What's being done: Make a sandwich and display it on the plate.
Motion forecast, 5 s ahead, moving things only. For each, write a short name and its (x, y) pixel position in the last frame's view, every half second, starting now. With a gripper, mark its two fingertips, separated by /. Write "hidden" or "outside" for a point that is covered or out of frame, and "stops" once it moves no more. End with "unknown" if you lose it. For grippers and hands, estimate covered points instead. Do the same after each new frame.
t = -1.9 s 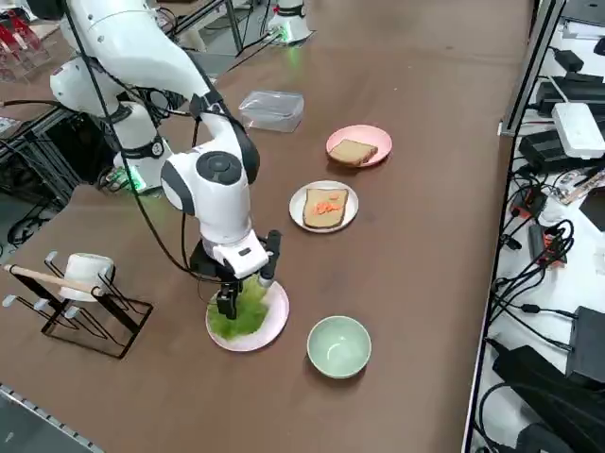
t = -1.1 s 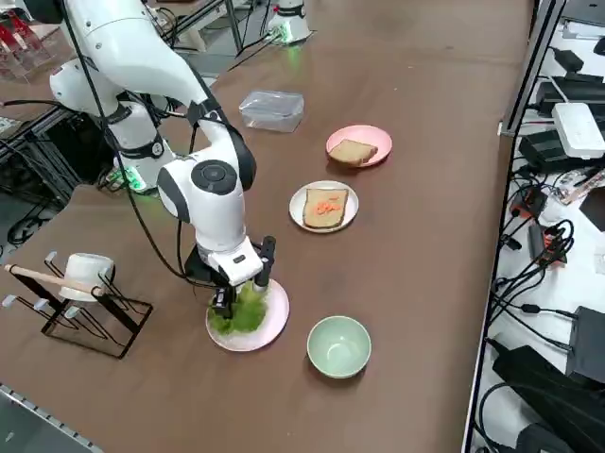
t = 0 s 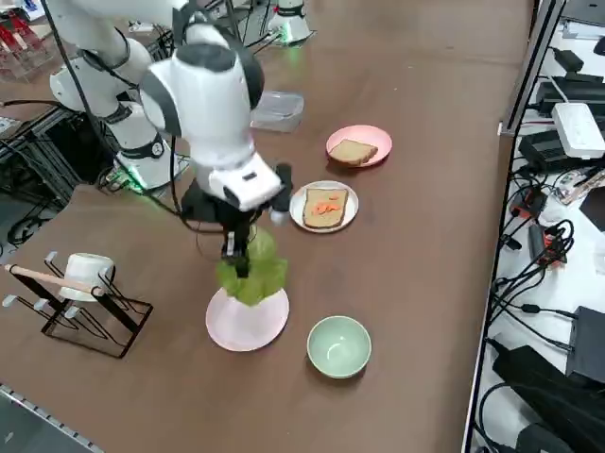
green lettuce leaf: (252, 269) (284, 232) (315, 195) (337, 170) (331, 184) (327, 195) (325, 200) (323, 204) stops
gripper: (244, 272)/(244, 270) (295, 213)/(295, 211) (334, 165)/(333, 164) (331, 166)/(331, 165) (327, 182)/(327, 181) (319, 192)/(319, 192) (318, 198)/(318, 197) (318, 202)/(318, 201) (316, 206)/(319, 195) (320, 201)/(326, 182) (336, 171)/(344, 150)

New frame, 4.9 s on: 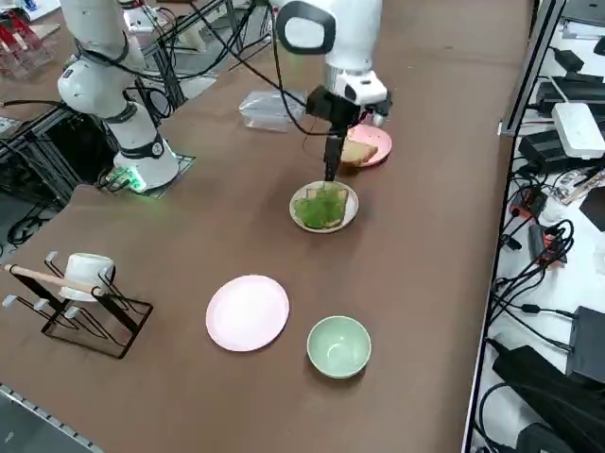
gripper: (330, 179)/(338, 160) (346, 153)/(356, 130) (354, 142)/(366, 116) (354, 149)/(368, 123) (341, 158)/(357, 134) (338, 161)/(355, 138) (334, 171)/(351, 148) (334, 172)/(351, 150) (333, 174)/(349, 154) (340, 169)/(348, 158) (348, 162)/(350, 159)

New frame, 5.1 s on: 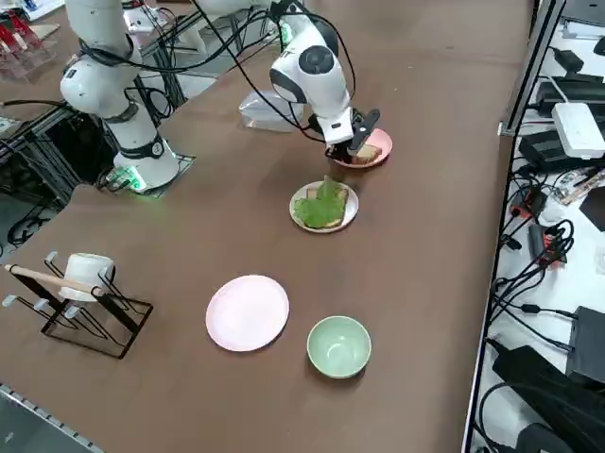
plain bread slice: (358, 152) (364, 140) (363, 134) (346, 150) (329, 165) (323, 176) (322, 183) (322, 186) (321, 190) stops
gripper: (350, 159)/(352, 156) (358, 142)/(359, 139) (350, 126)/(352, 124) (326, 153)/(327, 150) (313, 173)/(314, 170) (312, 187)/(312, 184) (314, 189)/(315, 186) (313, 192)/(313, 189) (313, 193)/(314, 190) (314, 197)/(314, 194) (314, 198)/(315, 195)

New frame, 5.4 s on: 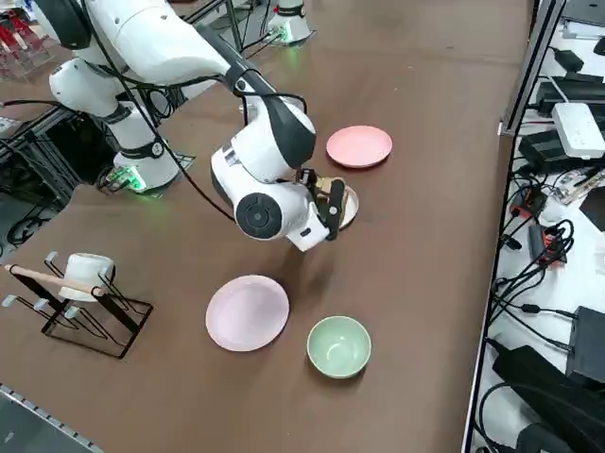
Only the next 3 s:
gripper: (314, 202)/(316, 193) (314, 217)/(318, 184) (316, 223)/(320, 187) (325, 228)/(327, 188) (338, 208)/(342, 168) (349, 146)/(356, 110) (338, 89)/(351, 65)

